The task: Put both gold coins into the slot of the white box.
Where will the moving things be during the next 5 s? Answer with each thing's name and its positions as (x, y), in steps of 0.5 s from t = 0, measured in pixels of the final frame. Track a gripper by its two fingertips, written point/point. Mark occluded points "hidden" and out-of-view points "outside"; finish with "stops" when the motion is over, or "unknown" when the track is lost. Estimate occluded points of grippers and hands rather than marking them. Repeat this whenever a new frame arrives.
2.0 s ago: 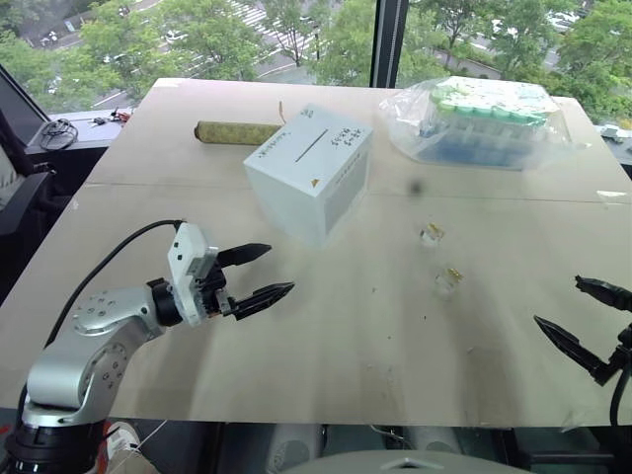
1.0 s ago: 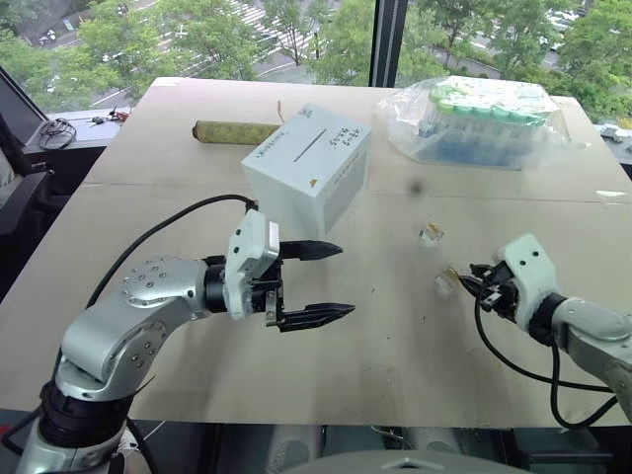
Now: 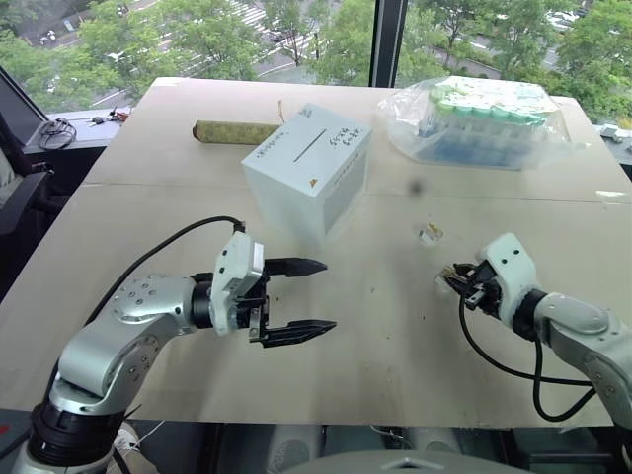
gold coin: (454, 275) (454, 275) (457, 270) (432, 248) (407, 247) (393, 253) (396, 253) (388, 241) (373, 220) (350, 179) (332, 163)
left gripper: (328, 267)/(337, 324) (323, 264)/(333, 319) (321, 267)/(332, 320) (348, 249)/(355, 285) (379, 242)/(382, 260) (391, 245)/(394, 260) (395, 251)/(397, 259) (386, 240)/(388, 245) (370, 218)/(372, 223) (345, 176)/(347, 180) (329, 160)/(331, 164)
right gripper: (443, 277)/(453, 266) (447, 273)/(450, 268) (452, 269)/(455, 264) (432, 247)/(433, 240) (408, 244)/(408, 236) (393, 252)/(393, 243) (397, 249)/(398, 239) (407, 259)/(414, 238) (420, 277)/(438, 239) (438, 286)/(466, 233) (451, 267)/(486, 211)

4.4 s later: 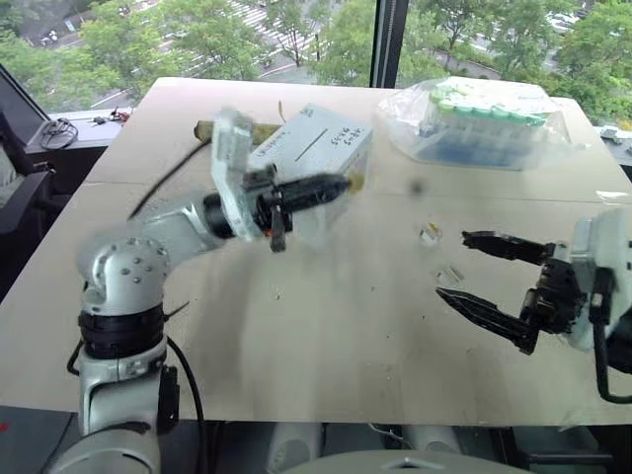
gold coin: (354, 182) (335, 166) (317, 151) (306, 141) hidden hidden hidden hidden hidden hidden hidden
gold coin: (436, 230) (436, 230) (436, 230) (436, 230) (436, 230) (436, 230) (436, 230) (436, 230) (436, 230) (441, 214) (427, 223)
left gripper: (349, 180)/(351, 184) (333, 163)/(334, 167) (317, 146)/(318, 150) (310, 136)/(311, 141) (325, 139)/(328, 151) (336, 168)/(349, 203) (346, 210)/(360, 257) (350, 239)/(365, 294) (345, 243)/(360, 298) (349, 231)/(365, 283) (370, 219)/(380, 261)
right gripper: (436, 289)/(462, 237) (449, 271)/(482, 215) (462, 252)/(502, 194) (472, 248)/(516, 190) (465, 251)/(508, 202) (431, 228)/(465, 207) (432, 229)/(450, 216) (432, 229)/(439, 223) (433, 230)/(437, 226) (439, 216)/(442, 212) (427, 227)/(431, 220)

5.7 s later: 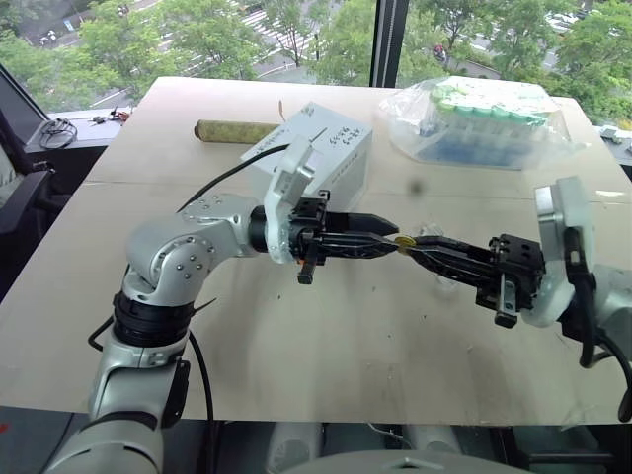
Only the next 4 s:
gold coin: (405, 245) (400, 248) (397, 250) (389, 228) (358, 192) (326, 157) (307, 135) hidden hidden
left gripper: (399, 229)/(400, 246) (401, 241)/(401, 248) (396, 245)/(397, 249) (384, 224)/(385, 228) (355, 188)/(356, 192) (326, 153)/(326, 157) (312, 125)/(312, 130) (330, 95)/(335, 101) (349, 64)/(357, 72)
right gripper: (406, 250)/(409, 241) (401, 253)/(405, 244) (400, 261)/(407, 243) (415, 278)/(436, 233) (430, 270)/(460, 220) (444, 263)/(483, 206) (455, 258)/(498, 200) (462, 259)/(506, 207) (470, 261)/(513, 214)

